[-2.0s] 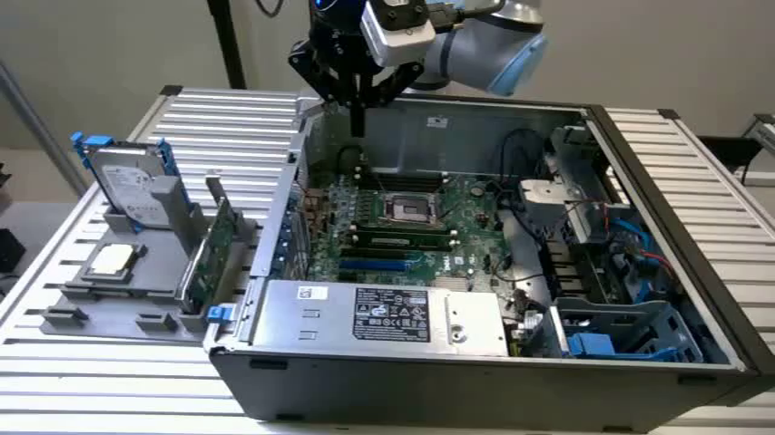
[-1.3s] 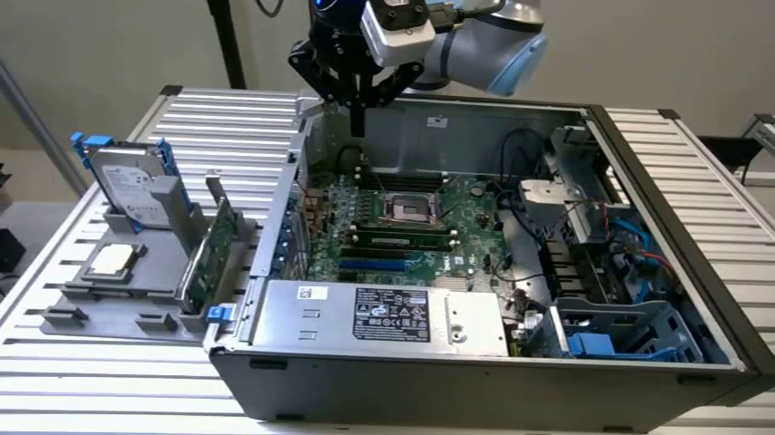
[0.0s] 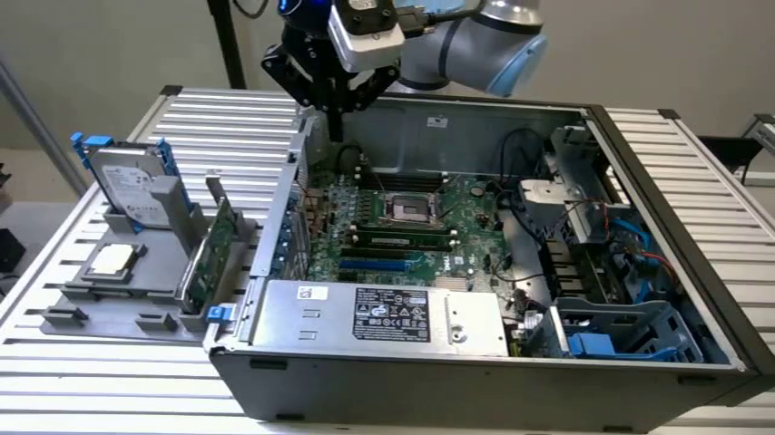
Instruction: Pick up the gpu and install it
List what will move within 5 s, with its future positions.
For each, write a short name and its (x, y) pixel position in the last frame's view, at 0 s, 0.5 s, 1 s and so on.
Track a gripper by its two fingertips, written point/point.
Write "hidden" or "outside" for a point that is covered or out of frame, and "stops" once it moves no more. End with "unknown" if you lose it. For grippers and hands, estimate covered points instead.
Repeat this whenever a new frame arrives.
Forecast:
gripper: (340, 137)/(340, 137) (318, 142)/(318, 142) (296, 145)/(295, 145) (274, 148)/(273, 148) (251, 150)/(251, 150) (229, 152)/(229, 152) (209, 156)/(208, 156) (188, 161)/(188, 161) (168, 164)/(168, 164) (161, 164)/(160, 164) (160, 164)/(160, 164)

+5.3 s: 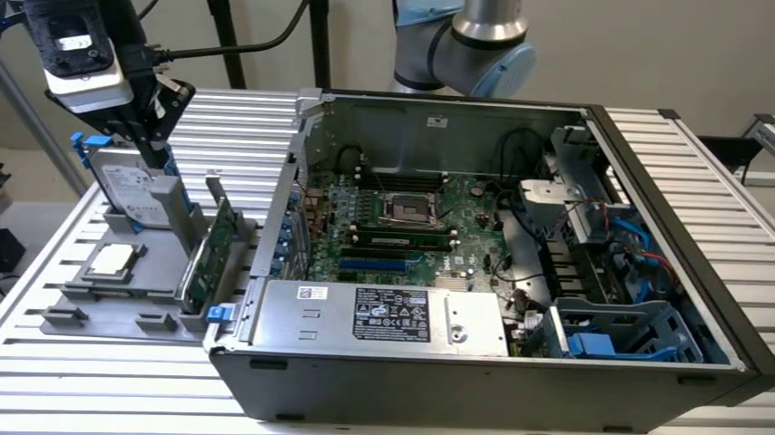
gripper: (160, 164)/(160, 164) (161, 164)/(159, 164) (170, 165)/(151, 163) (177, 164)/(142, 162) (181, 170)/(139, 168) (183, 178)/(142, 175) (187, 184)/(147, 182) (191, 191)/(151, 188) (195, 197)/(156, 194) (198, 203)/(160, 200) (200, 210)/(162, 207)

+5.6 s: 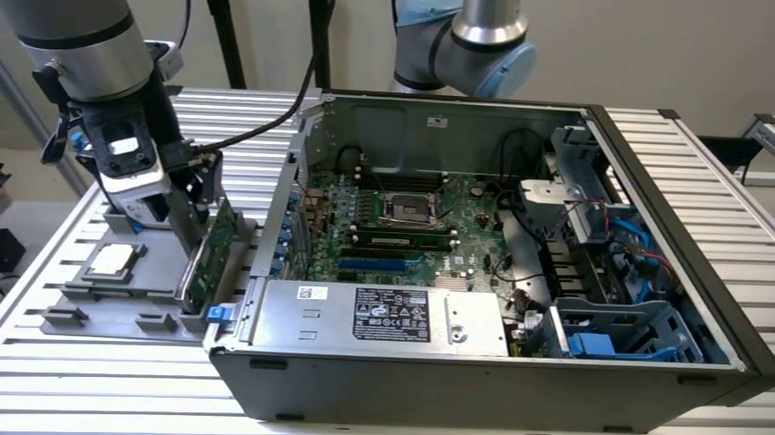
gripper: (204, 220)/(166, 217) (209, 229)/(171, 226) (212, 235)/(175, 232) (214, 240)/(178, 237) (216, 245)/(180, 242) (218, 250)/(183, 246) (219, 255)/(185, 250) (220, 254)/(187, 250) (220, 254)/(187, 250) (217, 254)/(190, 251) (215, 254)/(194, 252)

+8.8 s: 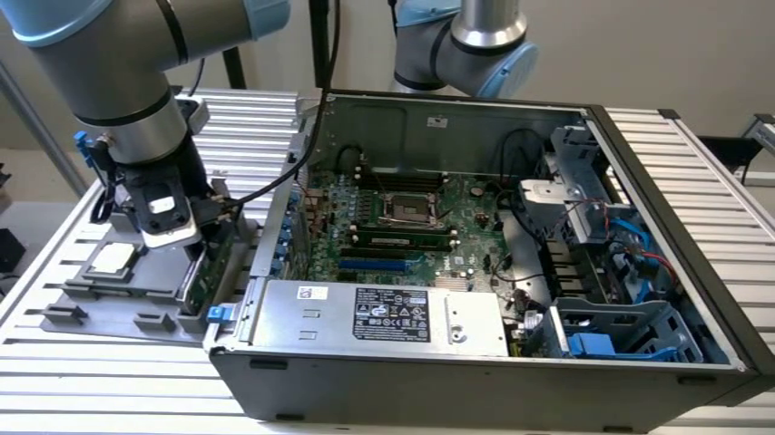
green graphics card: (208, 255) (209, 255) (209, 255) (209, 255) (209, 253) (206, 249) (202, 241) (198, 231) (192, 220) (188, 204) (188, 193)
gripper: (215, 255)/(202, 254) (215, 255)/(202, 254) (215, 255)/(202, 254) (215, 255)/(202, 254) (215, 254)/(202, 253) (213, 249)/(200, 249) (209, 239)/(195, 238) (203, 226)/(189, 226) (199, 213)/(184, 212) (196, 198)/(180, 198) (195, 183)/(179, 182)

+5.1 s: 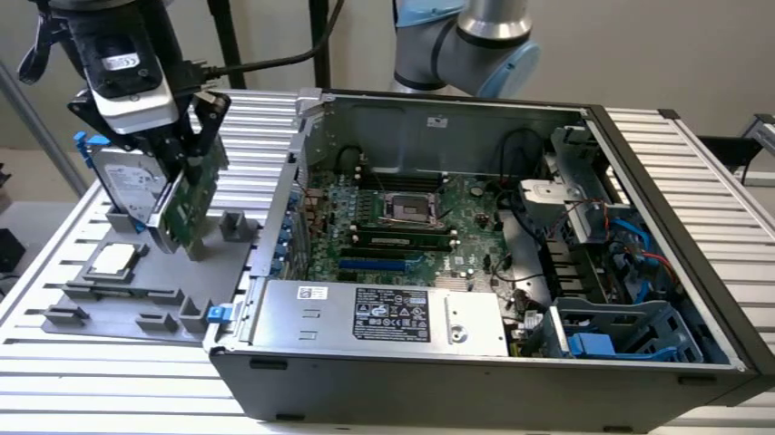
green graphics card: (188, 191) (197, 177) (209, 162) (229, 150) (248, 141) (275, 142) (301, 144) (325, 146) (349, 147) (373, 147) (397, 148)
gripper: (196, 180)/(179, 179) (204, 163)/(187, 162) (219, 145)/(201, 144) (237, 127)/(219, 126) (260, 120)/(241, 119) (285, 121)/(266, 120) (310, 122)/(291, 121) (335, 122)/(317, 121) (360, 125)/(342, 124) (384, 128)/(366, 127) (405, 130)/(389, 129)

